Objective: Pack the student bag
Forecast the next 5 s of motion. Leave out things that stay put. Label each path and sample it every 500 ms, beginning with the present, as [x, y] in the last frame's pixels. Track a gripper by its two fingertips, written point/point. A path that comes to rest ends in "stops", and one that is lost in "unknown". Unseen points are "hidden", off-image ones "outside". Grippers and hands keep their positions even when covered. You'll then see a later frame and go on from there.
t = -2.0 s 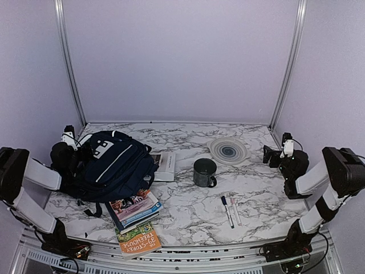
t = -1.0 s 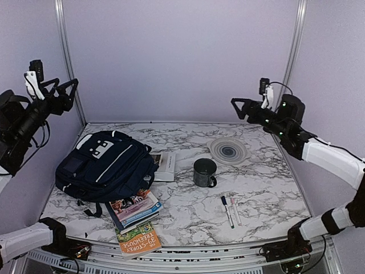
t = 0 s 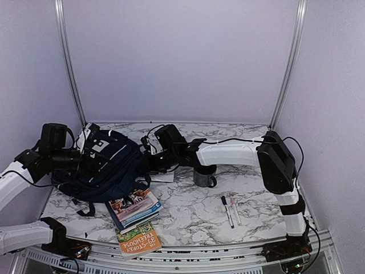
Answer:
navy backpack: [102, 166] [104, 163] [107, 162] [110, 161] [114, 156] [118, 151] [124, 147] [130, 146] [131, 145] [133, 145] [135, 145]
robot's left gripper: [104, 157]/[114, 164] [105, 158]/[115, 168] [126, 168]/[128, 170] [123, 153]/[123, 153] [116, 139]/[116, 139] [110, 128]/[113, 130] [101, 145]/[108, 157] [113, 162]/[118, 184] [112, 164]/[118, 186] [113, 170]/[113, 171] [116, 160]/[116, 160]
robot's right gripper: [137, 171]/[137, 171] [142, 152]/[142, 152] [147, 151]/[147, 151] [142, 140]/[154, 141] [120, 148]/[135, 150] [125, 130]/[126, 130] [154, 121]/[155, 121] [157, 119]/[157, 120] [157, 120]/[158, 121] [161, 117]/[163, 118] [199, 97]/[207, 98]

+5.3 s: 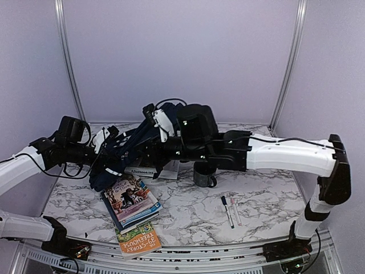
navy backpack: [136, 145] [137, 144] [138, 143] [139, 144] [139, 145] [140, 146] [140, 147] [140, 148] [139, 152] [137, 158] [135, 162]
robot's left gripper: [118, 161]/[119, 161] [121, 161]/[121, 161] [121, 159]/[121, 159] [121, 159]/[121, 159] [122, 161]/[123, 161] [122, 161]/[122, 162] [122, 162]/[122, 162] [122, 162]/[122, 162] [122, 163]/[122, 163] [120, 162]/[123, 177] [148, 154]/[152, 166]
robot's right gripper: [136, 147]/[143, 144] [129, 163]/[134, 161] [127, 158]/[134, 156] [129, 158]/[131, 158] [130, 162]/[132, 161] [128, 164]/[132, 163] [130, 164]/[131, 164] [144, 149]/[145, 149] [171, 141]/[171, 141] [183, 144]/[183, 144] [173, 153]/[174, 153]

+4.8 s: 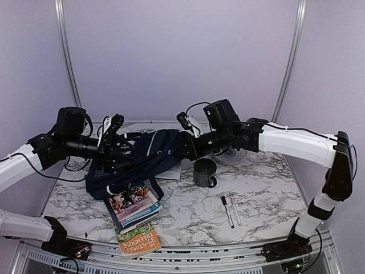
navy backpack: [135, 162] [135, 162] [135, 161] [135, 160] [135, 158] [134, 160] [131, 163] [126, 166] [121, 168] stops
robot's left gripper: [133, 150]/[135, 163] [158, 151]/[162, 159] [157, 148]/[162, 156] [151, 148]/[156, 157] [152, 159]/[153, 160] [142, 159]/[142, 159] [129, 164]/[129, 164] [122, 173]/[122, 173] [121, 156]/[127, 175] [139, 153]/[144, 164] [145, 156]/[150, 165]
robot's right gripper: [175, 153]/[176, 153] [174, 152]/[175, 152] [174, 151]/[175, 151] [174, 151]/[174, 150] [175, 151]/[176, 151] [185, 143]/[185, 143] [183, 143]/[184, 143] [172, 152]/[173, 152] [157, 152]/[157, 152] [157, 153]/[157, 153] [158, 155]/[159, 155]

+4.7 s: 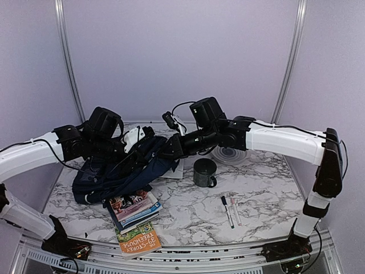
robot's left gripper: [142, 155]/[146, 163] [149, 162]/[149, 162] [148, 155]/[148, 155] [143, 164]/[143, 164] [142, 166]/[142, 166] [142, 167]/[142, 167] [142, 167]/[142, 167] [142, 167]/[142, 167] [142, 170]/[142, 170] stops
robot's right gripper: [158, 155]/[158, 155] [163, 153]/[163, 153] [171, 144]/[172, 145] [166, 161]/[169, 162] [163, 168]/[168, 156] [157, 171]/[159, 160] [158, 163]/[159, 157] [156, 166]/[157, 160] [163, 170]/[164, 163] [154, 168]/[156, 162] [159, 175]/[160, 171]

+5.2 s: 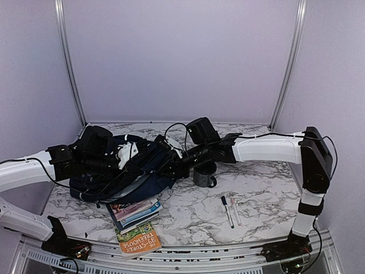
navy backpack: [121, 170] [120, 170] [121, 170] [124, 173] [126, 182] [125, 185] [124, 186] [124, 185] [124, 184] [125, 184] [122, 186]
robot's left gripper: [142, 172]/[142, 172] [141, 174]/[141, 174] [142, 174]/[142, 174] [132, 172]/[132, 172] [119, 181]/[119, 181] [119, 190]/[119, 190] [118, 190]/[118, 190] [118, 190]/[118, 190] [118, 190]/[118, 190] [118, 188]/[118, 188] [122, 175]/[124, 197]
robot's right gripper: [157, 176]/[159, 172] [153, 178]/[153, 176] [161, 174]/[161, 173] [175, 161]/[176, 160] [187, 154]/[187, 153] [166, 177]/[167, 173] [164, 187]/[167, 182] [161, 185]/[162, 184] [161, 182]/[162, 182] [176, 165]/[176, 165] [163, 177]/[163, 177]

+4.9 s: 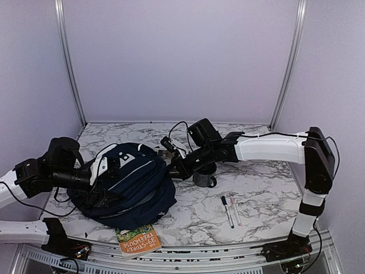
navy backpack: [123, 186] [116, 189] [115, 190] [114, 190] [121, 189] [112, 188] [101, 169] [103, 169] stops
blue and white reader book: hidden hidden hidden hidden hidden [133, 203] [133, 203] [133, 203] [135, 204] [146, 200] [145, 200]
robot's left gripper: [121, 178]/[124, 197] [131, 169]/[134, 186] [139, 172]/[144, 185] [136, 176]/[136, 176] [109, 173]/[109, 173] [100, 154]/[100, 155] [90, 125]/[90, 125] [93, 129]/[93, 129] [95, 131]/[95, 131] [96, 133]/[97, 133] [98, 133]/[98, 134]
robot's right gripper: [165, 176]/[165, 176] [154, 176]/[155, 175] [153, 174]/[153, 174] [156, 172]/[156, 171] [162, 151]/[162, 150] [157, 147]/[161, 145] [159, 157]/[168, 156] [152, 203]/[161, 204] [154, 201]/[155, 201] [168, 198]/[170, 198] [159, 203]/[164, 205]

